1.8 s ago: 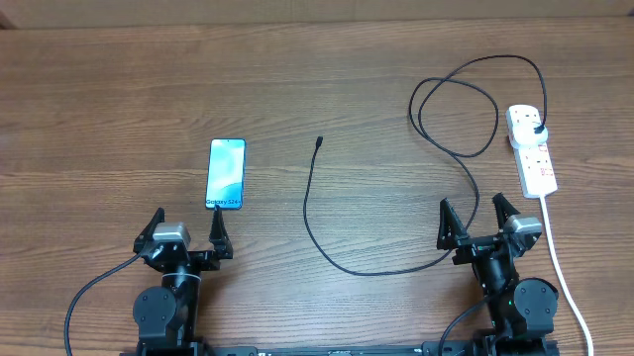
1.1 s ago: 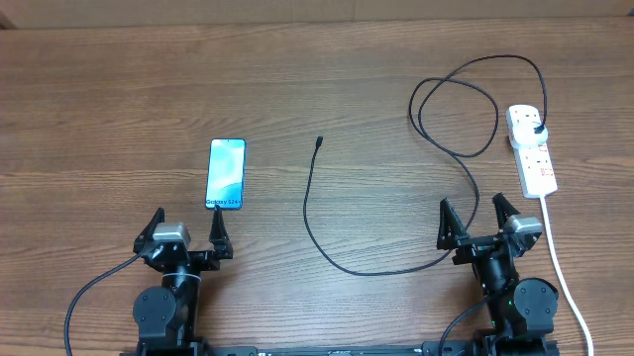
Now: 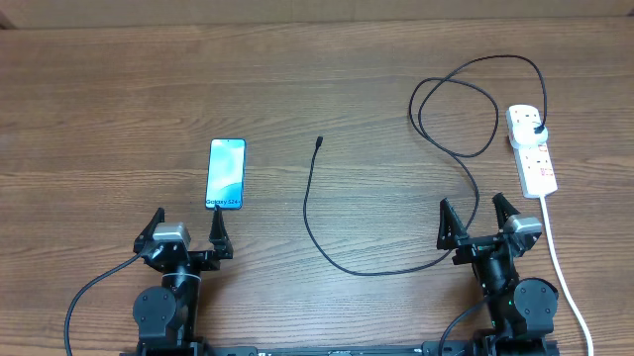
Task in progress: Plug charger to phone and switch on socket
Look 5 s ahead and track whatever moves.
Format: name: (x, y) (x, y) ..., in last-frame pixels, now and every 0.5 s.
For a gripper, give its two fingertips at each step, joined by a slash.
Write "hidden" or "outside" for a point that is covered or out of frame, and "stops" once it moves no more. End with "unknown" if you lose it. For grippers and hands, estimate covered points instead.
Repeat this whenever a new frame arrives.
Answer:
robot's left gripper: (164, 211)/(217, 208) (164, 211)/(217, 208) (164, 211)/(217, 208) (164, 211)/(217, 208) (159, 209)/(212, 205) (156, 205)/(211, 201) (146, 166)/(206, 164) (158, 114)/(215, 113) (182, 131)/(231, 126) (195, 141)/(241, 133) (196, 154)/(237, 149)

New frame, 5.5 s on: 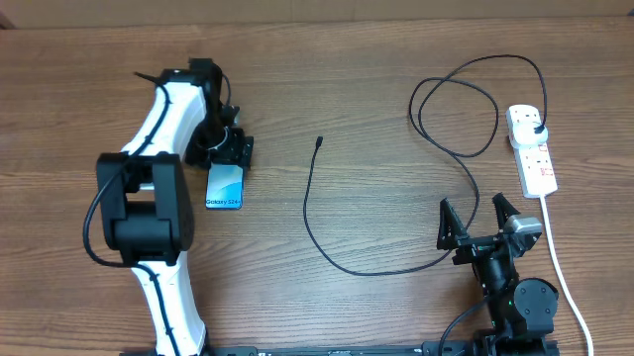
blue-screen Galaxy smartphone: (226, 174) (226, 174) (227, 174) (228, 175) (227, 175) (227, 176) (229, 178) (231, 179) (232, 169) (242, 149) (263, 145)
robot's left gripper: (212, 169)/(248, 170) (204, 168)/(242, 171) (206, 170)/(244, 172) (211, 174)/(249, 174) (209, 181)/(246, 180) (211, 183)/(245, 176) (218, 189)/(248, 174) (220, 192)/(249, 177) (219, 174)/(249, 158) (233, 159)/(262, 140) (260, 157)/(285, 131)

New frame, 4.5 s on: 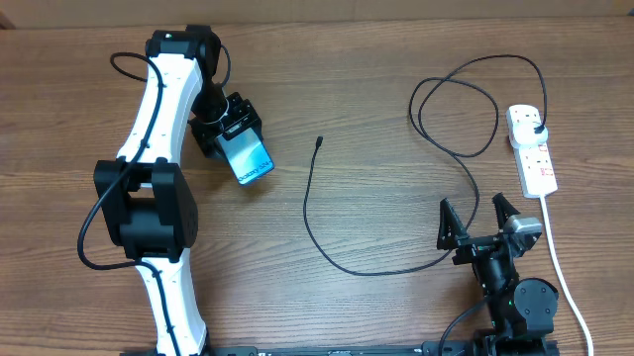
blue-screen Galaxy smartphone: (242, 149) (263, 145) (280, 142) (288, 138) (297, 129) (301, 122) (302, 122) (302, 121) (302, 123) (303, 127) (302, 140)
robot's left gripper: (233, 159)/(262, 140) (260, 157)/(285, 131) (276, 157)/(297, 127) (286, 155)/(303, 120) (297, 144)/(307, 106) (300, 140)/(308, 100) (300, 139)/(309, 100) (300, 139)/(309, 100) (300, 139)/(309, 100) (299, 140)/(308, 101) (301, 160)/(317, 125)

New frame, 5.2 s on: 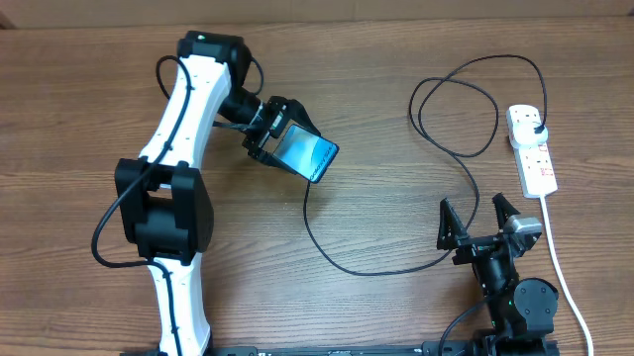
blue-screen Galaxy smartphone: (301, 150) (296, 159) (307, 156) (312, 156) (316, 156) (321, 155) (323, 154) (327, 156) stops
robot's left gripper: (298, 169)/(318, 138) (288, 174)/(315, 150) (293, 167)/(322, 146) (295, 168)/(321, 144) (307, 169)/(328, 142) (315, 170)/(333, 141) (321, 171)/(339, 141) (325, 173)/(344, 144) (325, 173)/(344, 144) (325, 173)/(344, 144) (323, 179)/(348, 138)
robot's right gripper: (446, 201)/(495, 195) (442, 202)/(490, 194) (422, 207)/(454, 199) (392, 177)/(414, 176) (378, 173)/(393, 181) (349, 161)/(363, 175) (342, 159)/(351, 169) (337, 159)/(344, 166) (339, 160)/(343, 164) stops

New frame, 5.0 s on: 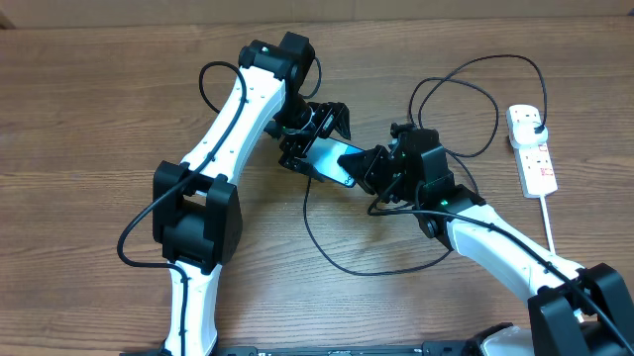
blue-screen Galaxy smartphone: (329, 158) (366, 162) (377, 152) (380, 115) (396, 76) (358, 83) (354, 83) (351, 82) (347, 83) (341, 88) (342, 89)
robot's left gripper: (323, 179)/(348, 138) (291, 152)/(327, 121) (264, 130)/(298, 108) (268, 89)/(301, 72) (294, 67)/(316, 45) (312, 90)/(323, 62) (333, 89)/(342, 57) (335, 80)/(340, 64) (334, 78)/(338, 64) (332, 77)/(335, 69) (332, 78)/(334, 71)
robot's right gripper: (343, 161)/(343, 161) (377, 164)/(377, 164) (390, 156)/(390, 156) (395, 122)/(395, 122) (408, 92)/(408, 92) (367, 94)/(367, 94) (359, 97)/(359, 97) (359, 96)/(359, 96) (351, 97)/(351, 97) stops

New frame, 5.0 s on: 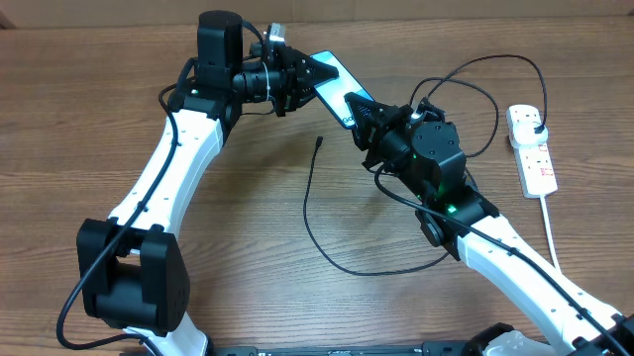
blue-screen Galaxy smartphone: (342, 89) (340, 89) (337, 90) (309, 96) (275, 104) (241, 112) stops
robot's left gripper: (332, 78)/(334, 71) (333, 75)/(333, 74) (333, 75)/(333, 75) (304, 79)/(304, 79) (281, 101)/(281, 100) (239, 96)/(239, 96) stops
robot's right gripper: (350, 100)/(350, 100) (351, 99)/(351, 99) (353, 91)/(350, 103) (377, 120)/(382, 140) (389, 164)/(404, 176) (377, 165)/(394, 174) (330, 132)/(345, 139) (316, 136)/(328, 144) (315, 148)/(325, 154) (307, 150)/(314, 154) (311, 152)/(312, 152)

